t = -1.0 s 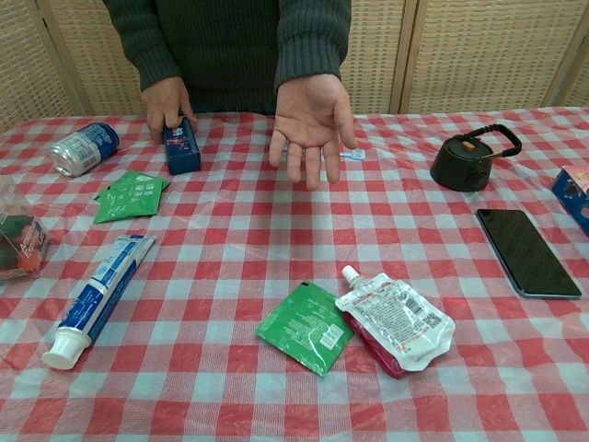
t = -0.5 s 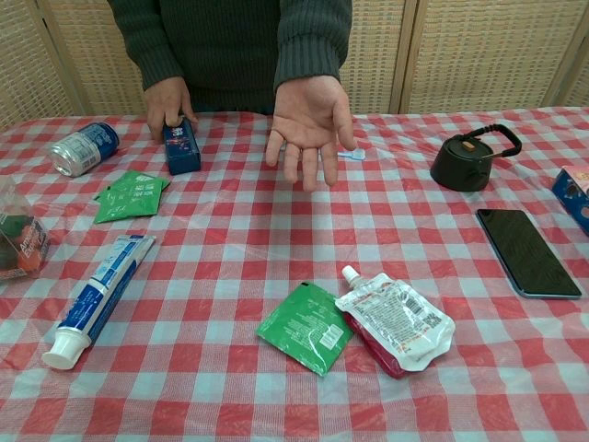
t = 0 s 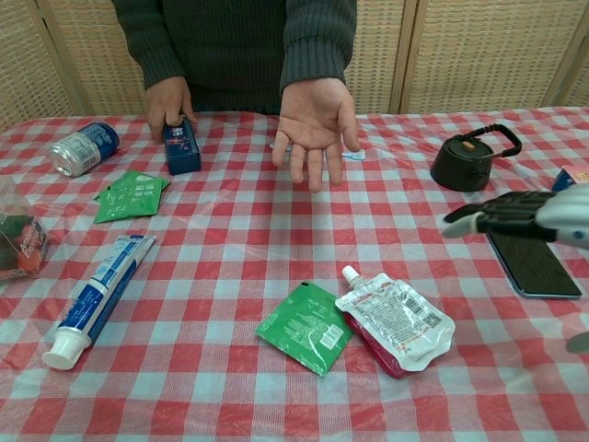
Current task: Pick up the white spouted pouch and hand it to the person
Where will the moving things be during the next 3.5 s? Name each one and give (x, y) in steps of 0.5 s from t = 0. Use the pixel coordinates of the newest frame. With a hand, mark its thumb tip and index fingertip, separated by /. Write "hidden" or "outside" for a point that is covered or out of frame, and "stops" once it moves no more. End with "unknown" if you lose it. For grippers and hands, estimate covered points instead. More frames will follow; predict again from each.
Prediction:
white spouted pouch: (399, 319) (400, 320) (379, 310) (350, 273) (317, 171) (330, 125) (350, 121) (363, 120)
magenta foil packet: (387, 334) (387, 334) (372, 326) (341, 288) (307, 185) (322, 139) (343, 138) (352, 138)
five-fingered robot hand: (568, 346)/(444, 233) (438, 358)/(335, 274) (395, 349)/(333, 297) (354, 308)/(307, 260) (320, 203)/(270, 150) (333, 154)/(278, 87) (384, 124)/(322, 33) (436, 84)/(396, 0)
human hand on the right: (355, 150)/(336, 184) (353, 153)/(336, 187) (357, 161)/(342, 194) (359, 163)/(345, 195) (357, 160)/(343, 193) (367, 150)/(353, 183) (391, 133)/(377, 165) (403, 124)/(387, 157)

